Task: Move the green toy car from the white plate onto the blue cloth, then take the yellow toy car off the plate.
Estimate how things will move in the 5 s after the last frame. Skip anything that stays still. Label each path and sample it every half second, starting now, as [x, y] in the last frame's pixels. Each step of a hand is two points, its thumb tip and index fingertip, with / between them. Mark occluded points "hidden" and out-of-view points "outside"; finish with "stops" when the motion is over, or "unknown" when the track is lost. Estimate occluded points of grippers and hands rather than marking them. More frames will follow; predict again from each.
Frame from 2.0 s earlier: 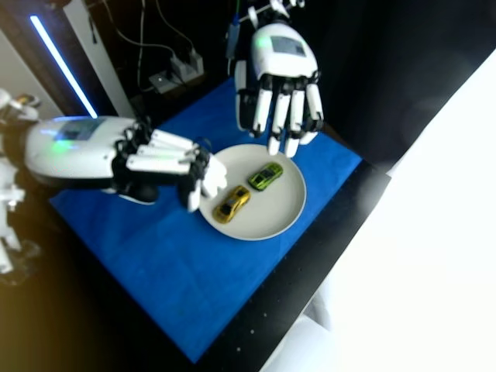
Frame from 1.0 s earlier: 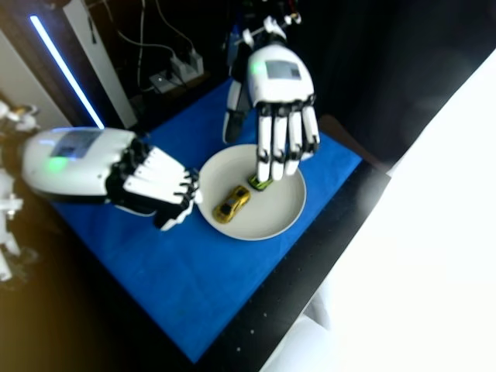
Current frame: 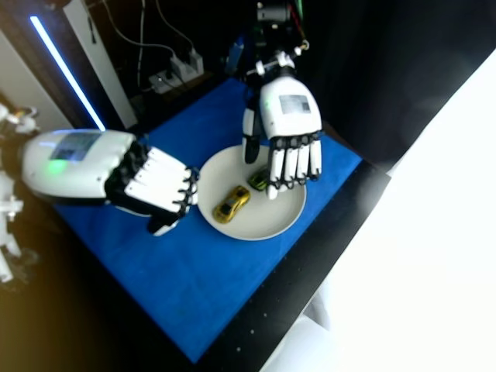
green toy car: [265, 176] [265, 176] [267, 177] [265, 168] [262, 159] [261, 153] hidden hidden [214, 122] [195, 129] [195, 129]
left robot hand: [153, 212]/[195, 198] [150, 209]/[195, 198] [147, 206]/[194, 198] [150, 207]/[195, 198] [152, 209]/[196, 198] [153, 210]/[197, 199] [153, 212]/[196, 202] [153, 214]/[196, 205] [153, 215]/[195, 207] [155, 215]/[198, 206] [191, 209]/[236, 198]
right robot hand: [250, 162]/[272, 198] [250, 166]/[272, 200] [252, 166]/[270, 198] [252, 160]/[270, 185] [252, 155]/[270, 173] [248, 145]/[265, 158] [237, 131]/[251, 141] [226, 116]/[236, 124] [206, 98]/[223, 127] [203, 90]/[243, 124] [221, 98]/[255, 124]

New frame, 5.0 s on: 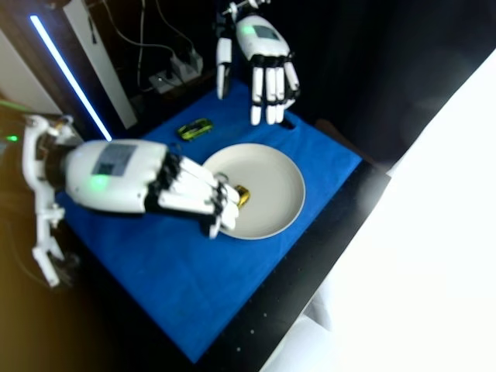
left robot hand: [191, 209]/[236, 198] [204, 211]/[241, 200] [215, 210]/[246, 201] [216, 206]/[245, 198] [217, 205]/[246, 198] [219, 204]/[248, 202] [220, 204]/[249, 202] [221, 203]/[249, 202] [222, 203]/[248, 202] [224, 202]/[242, 204] [209, 198]/[225, 201]
right robot hand: [221, 98]/[255, 124] [231, 101]/[251, 115] [239, 104]/[248, 107] [237, 104]/[246, 108] [236, 101]/[245, 104] stops

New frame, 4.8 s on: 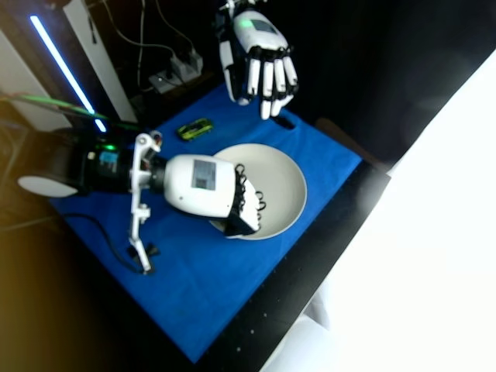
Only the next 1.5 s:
left robot hand: [225, 202]/[239, 206] [185, 191]/[204, 193] [145, 182]/[167, 183] [115, 183]/[134, 184]

